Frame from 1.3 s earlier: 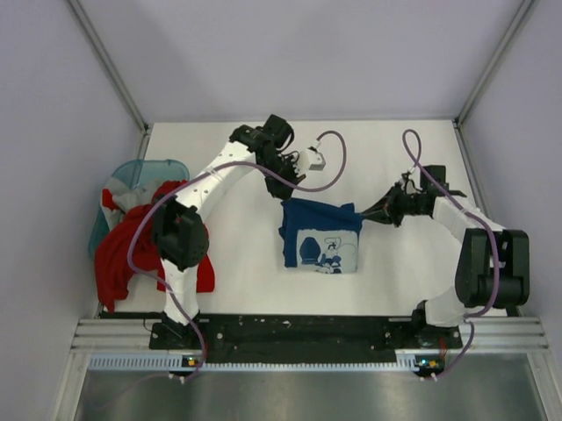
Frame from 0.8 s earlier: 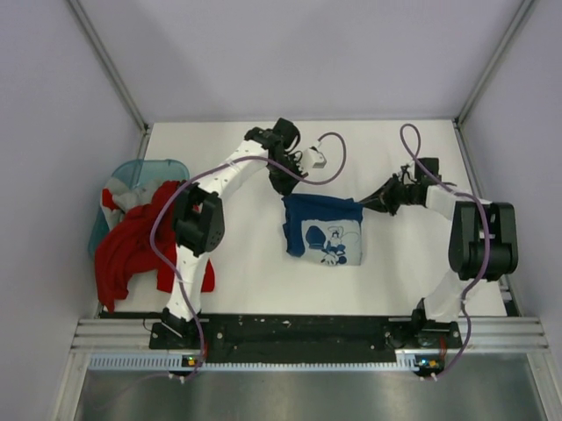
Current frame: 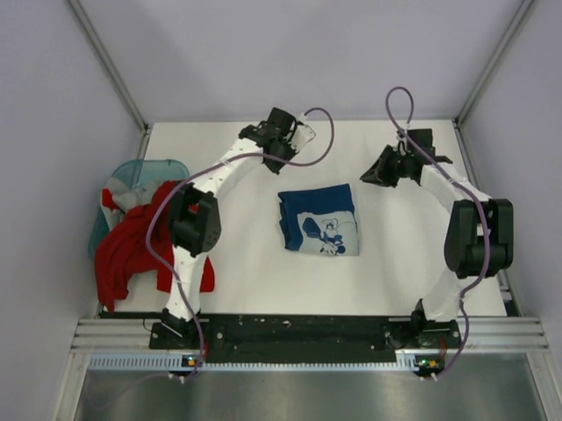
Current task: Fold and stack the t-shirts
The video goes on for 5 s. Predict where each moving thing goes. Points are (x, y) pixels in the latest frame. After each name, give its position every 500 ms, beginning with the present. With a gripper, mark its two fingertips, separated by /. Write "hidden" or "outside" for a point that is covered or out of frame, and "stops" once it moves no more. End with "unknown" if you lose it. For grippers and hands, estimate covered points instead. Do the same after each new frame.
blue printed t-shirt: (319, 220) (320, 222) (321, 223) (320, 224) (319, 225) (318, 225) (317, 225) (321, 220) (349, 203) (386, 182) (421, 165)
robot's left gripper: (277, 168)/(278, 169) (298, 233)/(299, 234) (281, 236)/(282, 237) (304, 245)/(304, 246) (294, 248)/(295, 252) (277, 202)/(285, 206) (282, 221)/(282, 221) (264, 205)/(282, 210) (236, 176)/(257, 185) (220, 175)/(241, 184) (213, 173)/(235, 182)
robot's right gripper: (361, 179)/(362, 180) (339, 212)/(339, 212) (346, 215)/(346, 215) (346, 249)/(347, 249) (351, 247)/(354, 249) (343, 214)/(359, 219) (342, 218)/(342, 218) (347, 211)/(348, 211) (372, 195)/(372, 195) (405, 167)/(405, 167) (444, 162)/(445, 162)

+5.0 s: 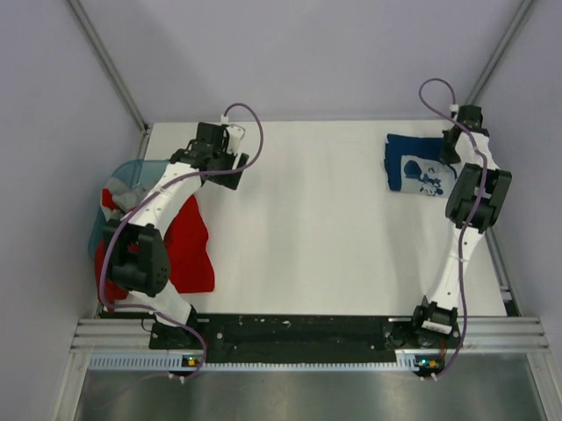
blue printed t-shirt: (421, 165) (420, 162) (419, 160) (419, 160) (422, 158) (430, 155) stops
robot's left gripper: (213, 173)/(236, 183) (211, 173)/(234, 182) (211, 172)/(233, 182) (210, 171)/(233, 181) (210, 171)/(233, 181) (209, 170)/(232, 181) (208, 181)/(234, 194) (194, 211)/(221, 218) (192, 208)/(220, 212) stops
robot's right gripper: (444, 163)/(444, 163) (437, 154)/(462, 158) (441, 131)/(470, 139) (388, 136)/(389, 136) (380, 163)/(380, 163) (385, 152)/(385, 152) (360, 143)/(378, 146) (379, 202)/(405, 204) (398, 207)/(427, 211) stops

